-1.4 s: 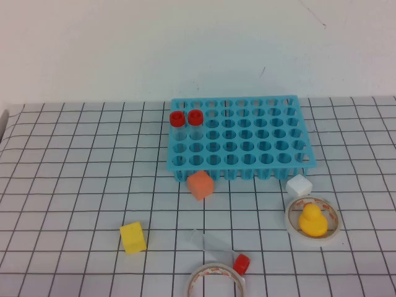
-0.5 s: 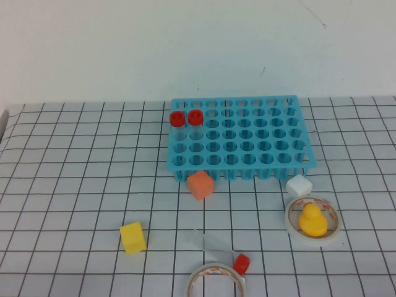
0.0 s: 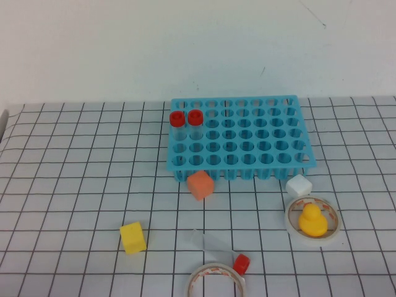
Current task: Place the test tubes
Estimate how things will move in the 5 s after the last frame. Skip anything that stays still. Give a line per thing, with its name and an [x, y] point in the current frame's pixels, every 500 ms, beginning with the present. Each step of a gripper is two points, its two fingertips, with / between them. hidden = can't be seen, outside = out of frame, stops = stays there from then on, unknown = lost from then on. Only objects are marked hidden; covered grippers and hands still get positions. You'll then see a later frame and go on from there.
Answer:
clear test tube with red cap: [221, 251] [221, 251] [221, 251] [221, 251] [221, 251] [221, 251] [221, 251] [220, 250] [226, 236] [251, 191] [214, 163]
left gripper: outside outside outside [141, 194]/[144, 187] [171, 222]/[180, 205] [189, 242]/[202, 218] [195, 254]/[209, 228] [194, 252]/[207, 231] [200, 238]/[208, 223] [225, 209]/[226, 187] [204, 201]/[196, 183]

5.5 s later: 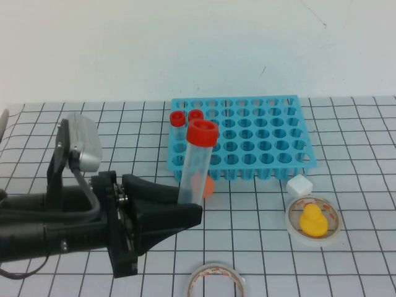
clear test tube with red cap: [197, 166] [192, 163] [181, 142] [179, 139] [176, 138] [176, 139] [175, 137] [174, 137] [204, 89] [217, 65] [218, 70]
left gripper: [202, 214]/[192, 194] [197, 208]/[188, 191] [189, 186]/[179, 170] [188, 183]/[178, 167] [186, 180]/[176, 166] [187, 181]/[176, 166] [186, 179]/[175, 165] [186, 179]/[174, 165] [153, 173]/[144, 161] [101, 202]/[95, 194] [37, 247]/[32, 240]
right gripper: outside [324, 161]/[329, 147] [205, 126]/[226, 101] [164, 110]/[184, 90] [162, 113]/[175, 98] [162, 113]/[174, 98] [160, 122]/[173, 109] [159, 122]/[173, 109] [186, 77]/[204, 59] [197, 55]/[218, 34] [198, 60]/[219, 39]

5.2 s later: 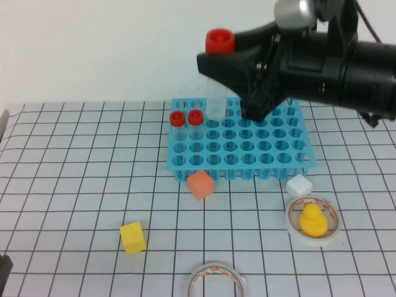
clear test tube with red cap: [218, 73] [221, 95] [241, 118] [269, 99] [239, 104] [217, 107] [212, 114] [214, 112] [214, 113] [214, 115] [215, 118]
left gripper: [12, 264]/[7, 257] [15, 265]/[10, 258] [21, 267]/[15, 260] [27, 270]/[20, 262] [31, 272]/[23, 264] stops
right gripper: [199, 63]/[220, 43] [202, 85]/[222, 64] [220, 109]/[240, 88] [256, 86]/[277, 79] [226, 93]/[248, 88] [205, 96]/[225, 93] [200, 104]/[218, 102] [202, 102]/[220, 100] [201, 103]/[220, 101] [202, 106]/[221, 104] [204, 110]/[222, 107]

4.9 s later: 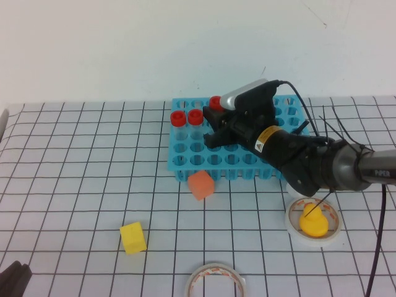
right gripper: [204, 111]/[223, 108] [203, 106]/[222, 104] [203, 107]/[222, 104] [202, 108]/[221, 105] [200, 109]/[219, 107] [199, 110]/[220, 107] [198, 112]/[222, 106] [226, 73]/[241, 68] [285, 75]/[293, 66] outside outside

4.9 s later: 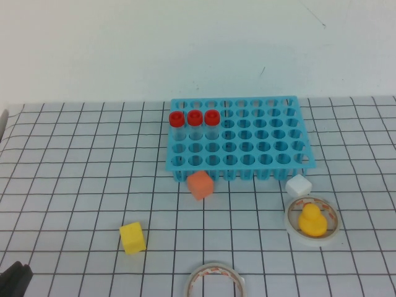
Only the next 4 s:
left gripper: [32, 272]/[24, 264] [48, 281]/[38, 273] [54, 285]/[45, 277] [56, 287]/[47, 279] [56, 287]/[48, 279] [35, 277]/[27, 269] outside outside outside

